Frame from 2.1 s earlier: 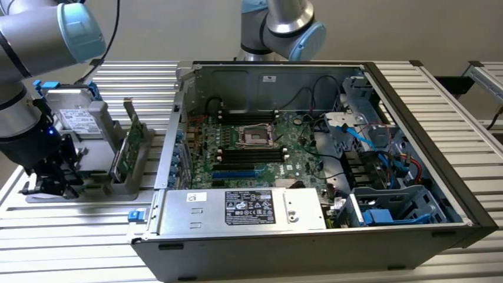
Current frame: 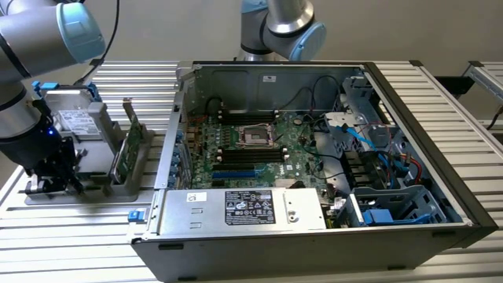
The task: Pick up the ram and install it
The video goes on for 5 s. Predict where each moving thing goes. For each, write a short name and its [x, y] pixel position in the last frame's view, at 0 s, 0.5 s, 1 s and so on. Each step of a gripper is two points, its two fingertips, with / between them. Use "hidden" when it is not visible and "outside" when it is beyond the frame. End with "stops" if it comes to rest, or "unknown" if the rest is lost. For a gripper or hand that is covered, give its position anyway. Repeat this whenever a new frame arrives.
green RAM stick: [67, 191] [66, 190] [66, 189] [66, 188] [65, 187] [63, 184] [60, 180] [59, 175] [59, 169] [59, 164] [58, 158]
gripper: [75, 189]/[74, 191] [75, 189]/[74, 190] [75, 187]/[74, 189] [75, 186]/[74, 188] [73, 183]/[73, 185] [72, 180]/[71, 182] [70, 177]/[69, 178] [67, 172]/[66, 174] [64, 167]/[63, 169] [63, 162]/[62, 163] [68, 157]/[67, 158]

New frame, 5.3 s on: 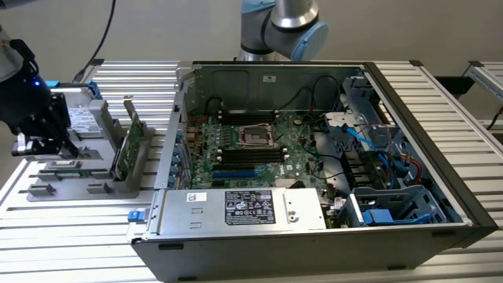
green RAM stick: [58, 155] [63, 150] [68, 146] [76, 138] [83, 132] [89, 126] [94, 121] [100, 115] [109, 110] [118, 105] [126, 101]
gripper: [71, 154]/[70, 155] [75, 148]/[75, 150] [80, 143]/[79, 144] [85, 137]/[84, 138] [91, 130]/[91, 132] [98, 125]/[97, 126] [105, 119]/[104, 120] [112, 113]/[112, 114] [120, 107]/[119, 108] [128, 100]/[127, 102] [138, 97]/[138, 98]

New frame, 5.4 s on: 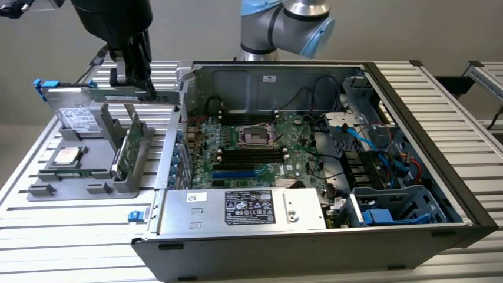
green RAM stick: [134, 97] [148, 95] [163, 93] [177, 92] [197, 91] [218, 90] [239, 88] [245, 86] [248, 84] [251, 82] [253, 81]
gripper: [148, 95]/[148, 96] [162, 93]/[162, 95] [176, 91]/[176, 93] [190, 90]/[190, 92] [205, 89]/[205, 91] [220, 89]/[220, 90] [252, 87]/[253, 88] [256, 83]/[256, 84] [258, 80]/[259, 81] [260, 80]/[261, 81] [263, 79]/[263, 80]

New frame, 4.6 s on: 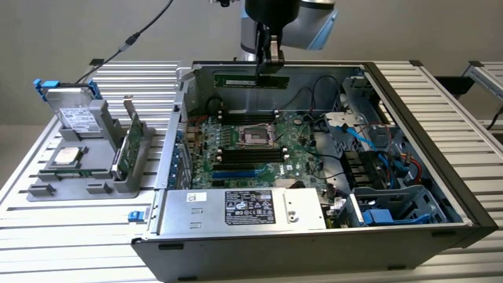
green RAM stick: [251, 82] [254, 81] [255, 81] [256, 81] [257, 81] [257, 81] [257, 81] [257, 81] [254, 85] [252, 89] [251, 94]
gripper: [261, 80]/[261, 81] [263, 79]/[263, 80] [265, 78]/[265, 80] [265, 78]/[266, 79] [266, 79]/[266, 80] [266, 79]/[266, 80] [266, 79]/[266, 80] [266, 79]/[266, 80] [264, 82]/[264, 83] [261, 86]/[261, 87] [261, 91]/[261, 92]

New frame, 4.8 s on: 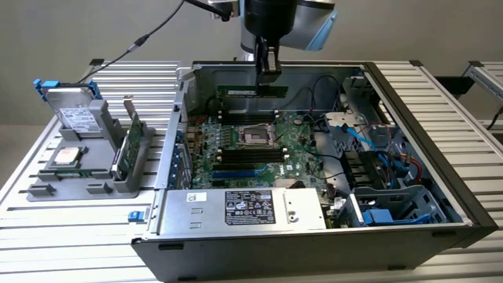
green RAM stick: [251, 92] [252, 96] [253, 100] [255, 104] [255, 109] [255, 114] [255, 119] [255, 125] [255, 129] [255, 133] [255, 137]
gripper: [261, 89]/[261, 90] [261, 94]/[261, 95] [262, 98]/[262, 99] [263, 102]/[264, 103] [264, 106]/[264, 108] [264, 113]/[264, 114] [264, 118]/[264, 119] [264, 123]/[264, 124] [263, 127]/[264, 129] [263, 131]/[264, 132] [263, 135]/[263, 136]

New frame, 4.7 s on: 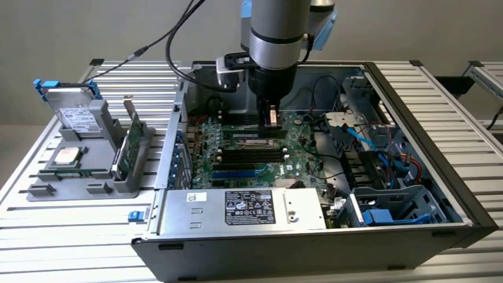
green RAM stick: [255, 134] [255, 138] [255, 142] [255, 146] [255, 147] [255, 148] [254, 149] stops
gripper: [263, 133]/[263, 134] [263, 136]/[263, 138] [263, 140]/[263, 141] [263, 144]/[263, 145] [263, 145]/[263, 146] [263, 146]/[263, 147] [262, 147]/[263, 149] stops

